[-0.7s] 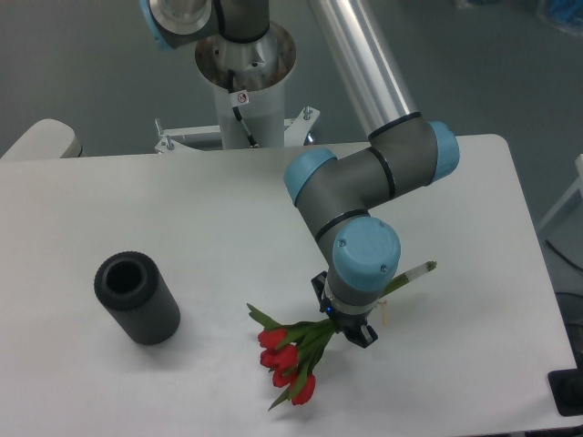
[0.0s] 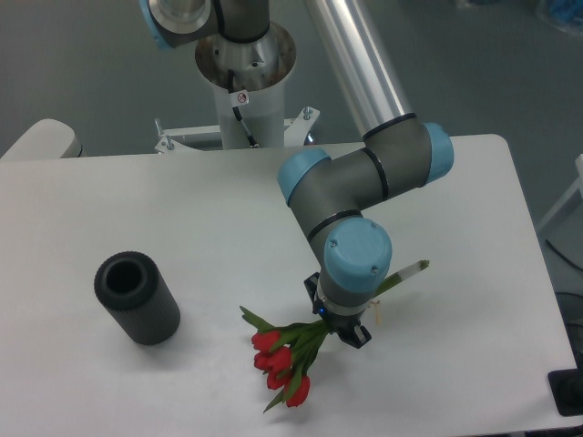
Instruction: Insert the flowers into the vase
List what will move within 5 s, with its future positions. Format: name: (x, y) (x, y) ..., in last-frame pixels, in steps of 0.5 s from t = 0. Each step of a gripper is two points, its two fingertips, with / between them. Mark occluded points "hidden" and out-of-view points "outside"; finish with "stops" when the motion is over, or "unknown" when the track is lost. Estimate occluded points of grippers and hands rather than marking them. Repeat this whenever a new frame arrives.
red tulip bouquet: (313, 339) (270, 350) (226, 361) (181, 366) (135, 362) (93, 349) (71, 303) (49, 257) (47, 246) (51, 246) (57, 247)
gripper: (335, 327)/(330, 321) (304, 329)/(298, 323) (258, 334)/(252, 330) (199, 358)/(192, 352) (166, 358)/(160, 351) (128, 349)/(122, 341) (74, 304)/(68, 293) (42, 266)/(37, 254) (49, 262)/(44, 248) (50, 261)/(45, 246) (63, 266)/(58, 250)

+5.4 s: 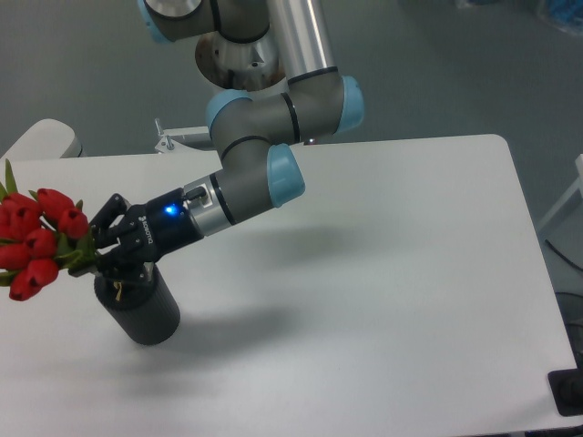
red tulip bouquet: (64, 253) (78, 259) (96, 268) (115, 272) stops
gripper: (73, 275)/(68, 258) (84, 283)/(78, 261) (94, 290)/(86, 262) (124, 301)/(106, 249) (151, 305)/(128, 252) (191, 312)/(163, 260) (238, 323)/(205, 275) (295, 351)/(254, 310) (336, 344)/(294, 309) (339, 353)/(300, 316) (339, 350)/(306, 310)

